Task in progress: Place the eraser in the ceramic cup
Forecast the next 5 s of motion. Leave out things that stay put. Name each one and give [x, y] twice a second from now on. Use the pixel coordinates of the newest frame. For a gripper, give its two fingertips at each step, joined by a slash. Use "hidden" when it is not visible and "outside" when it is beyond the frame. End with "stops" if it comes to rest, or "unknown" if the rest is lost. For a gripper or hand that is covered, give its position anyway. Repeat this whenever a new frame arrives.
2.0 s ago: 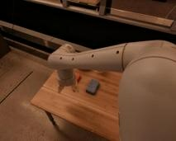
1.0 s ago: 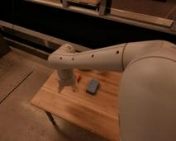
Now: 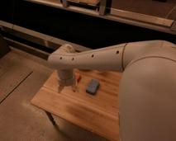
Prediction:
robot's right gripper: [61, 93]/[79, 91] [61, 93]/[79, 91] [61, 93]/[79, 91] [61, 93]/[79, 91] [62, 84]/[78, 83] [60, 69]/[75, 72] [61, 65]/[76, 69] [59, 65]/[73, 68] [56, 69]/[70, 70] [58, 73]/[71, 73] [59, 75]/[70, 76]

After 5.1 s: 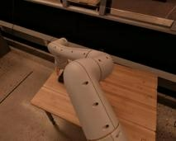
black eraser: [64, 76] [63, 74] [68, 66] [77, 63] [86, 62] [96, 61] [96, 60] [108, 49] [108, 50] [107, 53] [105, 54]
robot's right gripper: [60, 76]/[69, 76] [64, 74]/[65, 74] [70, 64]/[71, 64] [81, 60]/[82, 60] [92, 59]/[93, 60] [98, 59]/[99, 60] [99, 58]/[100, 59] [111, 49]/[112, 49] [111, 48]/[112, 49] [110, 52]/[111, 52] [108, 52]/[109, 53]

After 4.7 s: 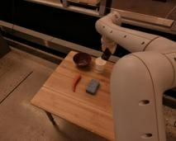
black eraser: [107, 54] [105, 53] [103, 54] [103, 54] [103, 54] [103, 55] [101, 56] [101, 57] stops
robot's right gripper: [109, 52]/[110, 53] [107, 52]/[108, 52] [105, 52]/[106, 53] [104, 53]/[105, 53] [107, 53]/[108, 53] [104, 53]/[105, 54] [103, 55]/[104, 55] [103, 56]/[104, 56] stops

